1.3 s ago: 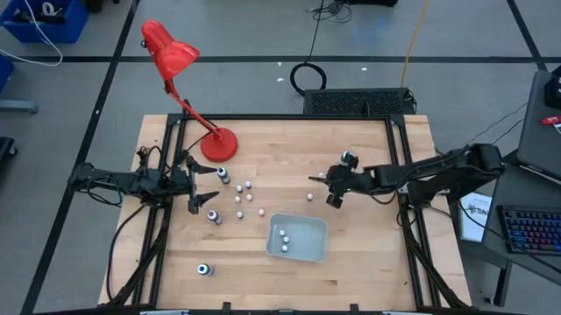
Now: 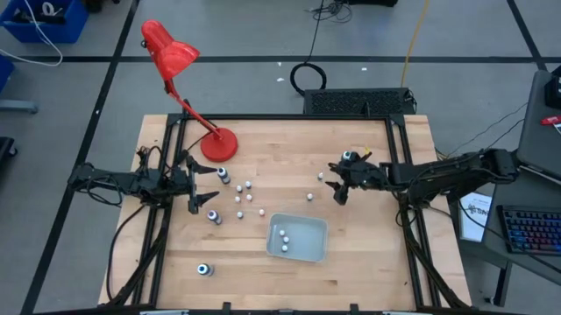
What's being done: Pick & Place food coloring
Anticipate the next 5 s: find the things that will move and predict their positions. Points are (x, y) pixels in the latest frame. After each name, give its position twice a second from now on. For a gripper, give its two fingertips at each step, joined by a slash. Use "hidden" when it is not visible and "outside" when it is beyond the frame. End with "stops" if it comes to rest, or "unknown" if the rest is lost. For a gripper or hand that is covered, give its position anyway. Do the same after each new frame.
small food coloring bottle: (321, 176) (321, 176) (321, 176) (321, 176) (321, 176) (321, 176) hidden (306, 211) (301, 221) (293, 236) (293, 240)
large green food coloring bottle: (345, 160) (339, 157) (334, 154) (329, 151) stops
robot's right gripper: (325, 179)/(330, 168) (320, 177)/(325, 166) (316, 176)/(321, 166) (317, 176)/(322, 166) (318, 175)/(322, 167) (319, 171)/(320, 170) (318, 172)/(319, 170) (311, 191)/(312, 189) (292, 232)/(292, 229) (291, 238)/(291, 235) (292, 239)/(292, 236)

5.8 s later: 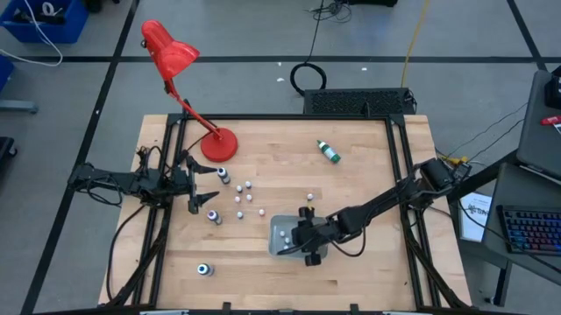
robot's right gripper: (292, 242)/(292, 233) (305, 220)/(306, 212) (337, 197)/(339, 190) (332, 198)/(333, 188) (317, 184)/(320, 172) (313, 189)/(314, 178) (311, 196)/(312, 185) (309, 199)/(309, 188) stops

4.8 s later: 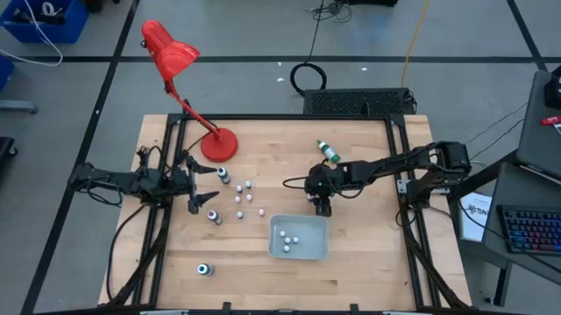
small food coloring bottle: (309, 198) (309, 198) (309, 197) (307, 196) (303, 193) hidden hidden hidden hidden hidden (300, 234)
small food coloring bottle: (287, 249) (287, 249) (287, 249) (287, 249) (287, 249) (287, 249) (287, 249) (287, 249) (287, 247) (296, 247) (302, 247)
robot's right gripper: (309, 199)/(309, 190) (309, 198)/(309, 191) (309, 195)/(309, 193) (306, 192)/(306, 190) (303, 192)/(303, 190) (298, 220)/(297, 218) (295, 232)/(295, 230) (298, 231)/(297, 229) (300, 228)/(300, 226) (298, 235)/(297, 227) (296, 235)/(296, 228)

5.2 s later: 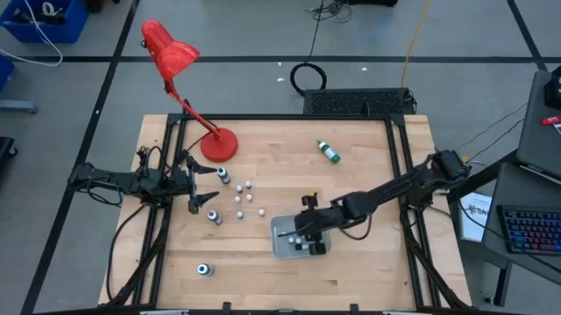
robot's left gripper: (219, 170)/(221, 192) (219, 170)/(221, 192) (219, 170)/(221, 192) (219, 170)/(221, 192) (217, 167)/(219, 189) (217, 165)/(219, 184) (217, 157)/(224, 171) (240, 182)/(249, 200) (231, 206)/(246, 219) stops
robot's right gripper: (296, 232)/(295, 225) (326, 196)/(327, 188) (345, 184)/(346, 177) (345, 179)/(346, 172) stops

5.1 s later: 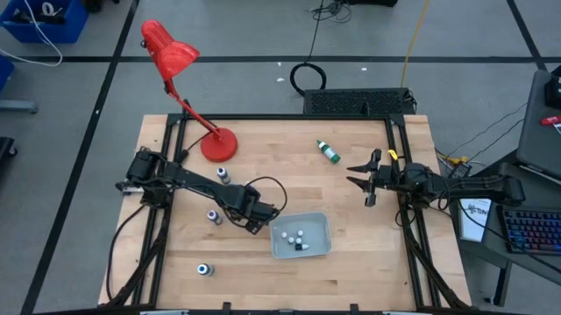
robot's left gripper: (233, 208)/(248, 221) (233, 208)/(248, 221) (235, 210)/(245, 219) (234, 211)/(242, 219) (235, 210)/(242, 217) (236, 212)/(241, 216) (239, 214)/(242, 216) (258, 209)/(260, 212) (287, 210)/(288, 214) (290, 219)/(291, 222) (290, 225)/(291, 228)

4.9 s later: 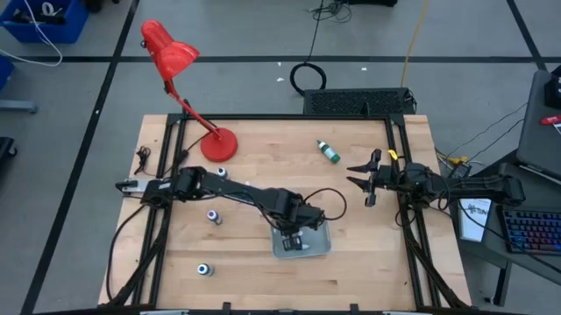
robot's left gripper: (290, 224)/(291, 227) (291, 226)/(291, 229) (291, 226)/(292, 231) (292, 224)/(294, 235) (285, 214)/(288, 224) (276, 207)/(280, 220) (281, 197)/(285, 211) (264, 182)/(267, 195) (256, 197)/(259, 208) (260, 202)/(262, 213) (262, 207)/(263, 219)

